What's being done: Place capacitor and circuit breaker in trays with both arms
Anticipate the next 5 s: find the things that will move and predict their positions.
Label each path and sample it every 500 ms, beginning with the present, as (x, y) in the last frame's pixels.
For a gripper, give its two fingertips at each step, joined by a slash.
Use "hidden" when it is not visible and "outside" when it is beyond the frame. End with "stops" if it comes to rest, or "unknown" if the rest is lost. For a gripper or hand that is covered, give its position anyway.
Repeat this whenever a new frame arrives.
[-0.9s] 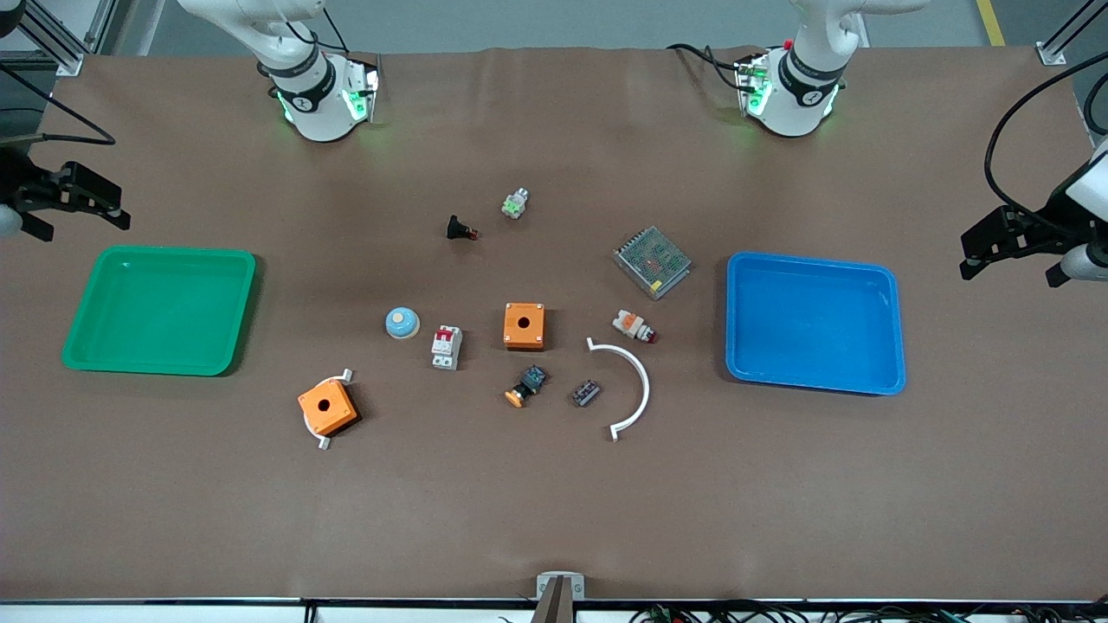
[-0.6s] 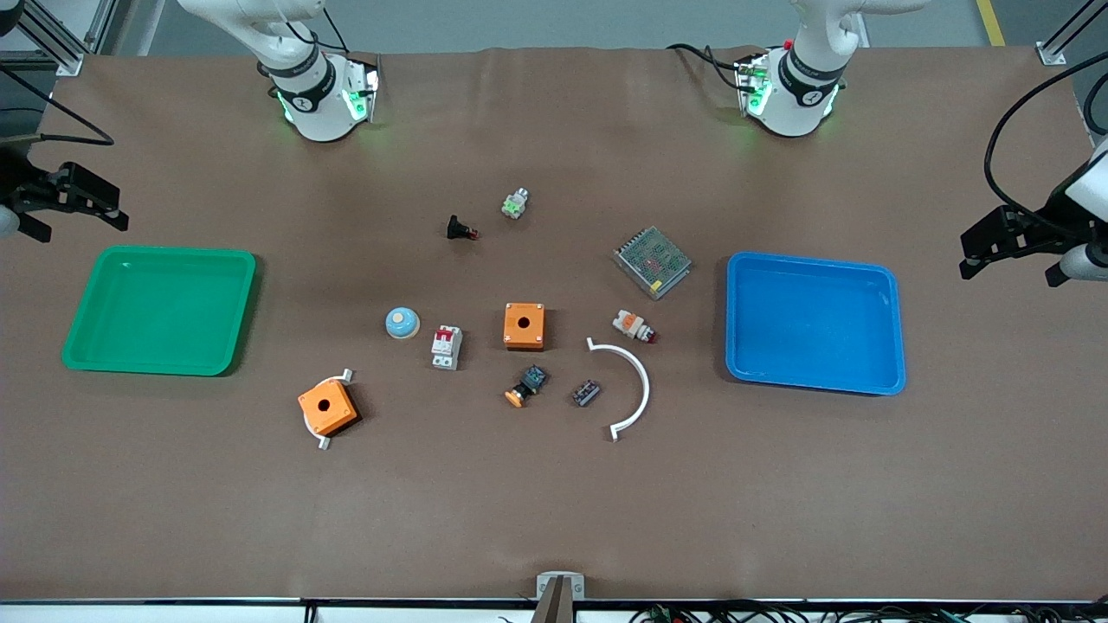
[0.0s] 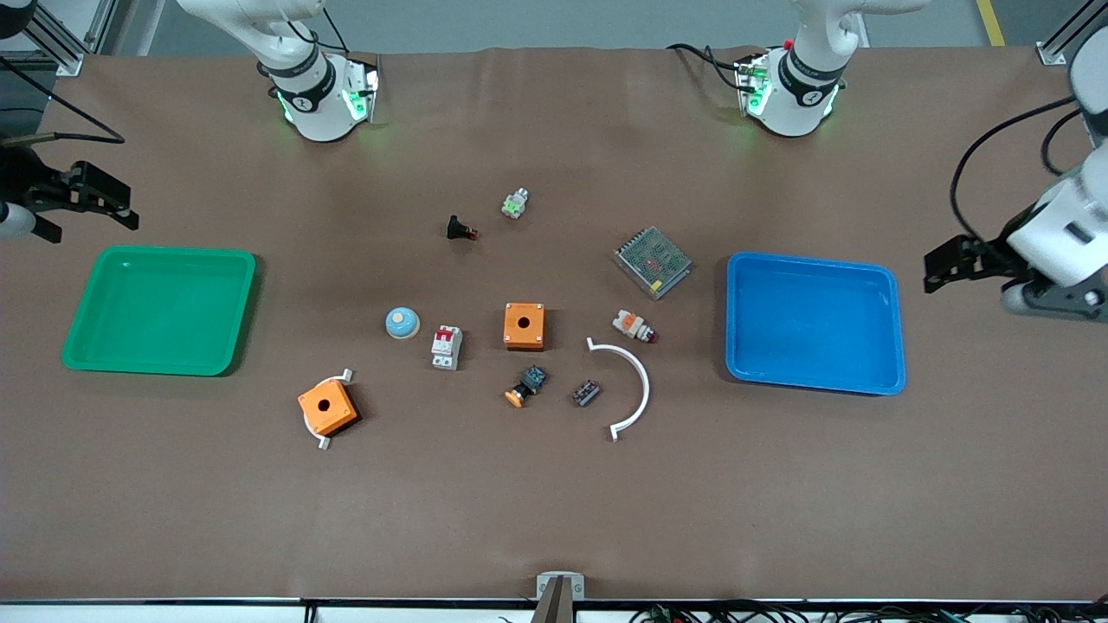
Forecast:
white and red circuit breaker: (447, 348) (447, 348) (447, 348) (447, 348) (447, 348) (446, 349) (439, 356) (342, 348) (214, 311) (180, 299) (163, 292)
black cylindrical capacitor: (585, 393) (585, 393) (585, 393) hidden hidden hidden hidden hidden hidden hidden (802, 341)
robot's left gripper: (929, 288)/(1002, 295) (785, 330)/(843, 323) (673, 401)/(718, 375) (595, 418)/(629, 387) (566, 403)/(598, 373) (570, 404)/(602, 375) (576, 400)/(597, 382) (588, 413)/(608, 399) (685, 407)/(709, 394) (802, 374)/(827, 366) (800, 347)/(824, 342)
robot's right gripper: (63, 236)/(135, 224) (152, 261)/(219, 254) (292, 317)/(349, 310) (392, 344)/(440, 341) (420, 350)/(460, 347) (430, 352)/(454, 350) (425, 359)/(445, 358) (335, 361)/(359, 361) (186, 321)/(213, 319) (129, 288)/(155, 285) (112, 287)/(135, 282)

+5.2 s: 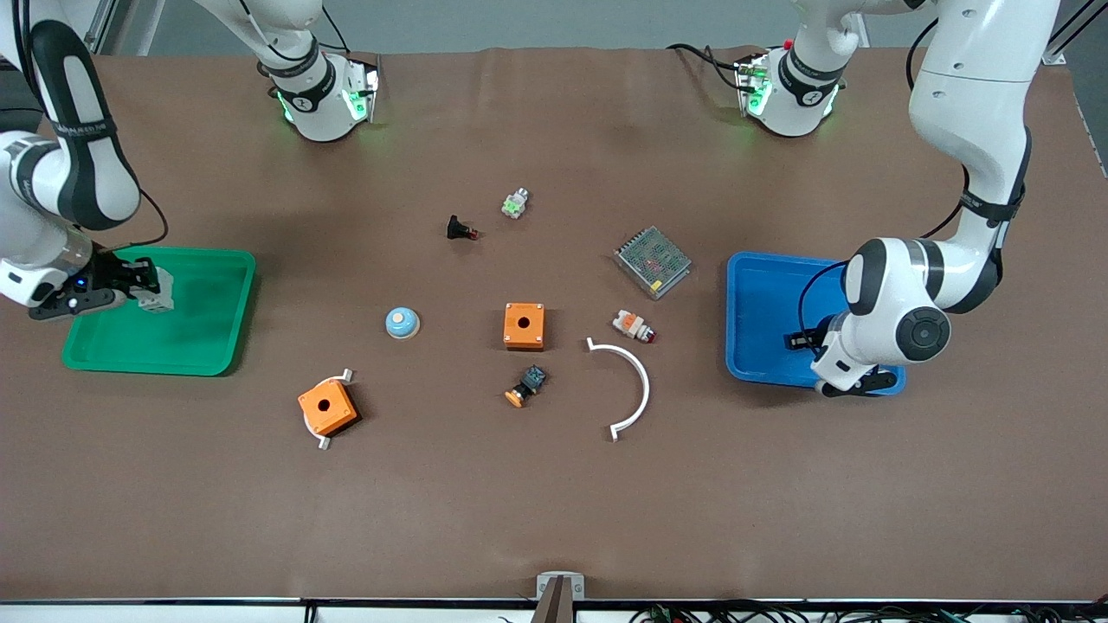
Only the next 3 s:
white and red circuit breaker: (154, 289) (168, 310) stops
robot's left gripper: (794, 339)/(818, 334) (792, 349)/(830, 345) (855, 384)/(914, 381) (927, 339)/(997, 339) (990, 291)/(1070, 294) (987, 288)/(1069, 293) (976, 285)/(1058, 292)
robot's right gripper: (135, 294)/(156, 289) (146, 310)/(167, 305) (124, 314)/(171, 302) (127, 326)/(176, 313) (177, 313)/(237, 303) (85, 234)/(155, 227) (31, 196)/(103, 192)

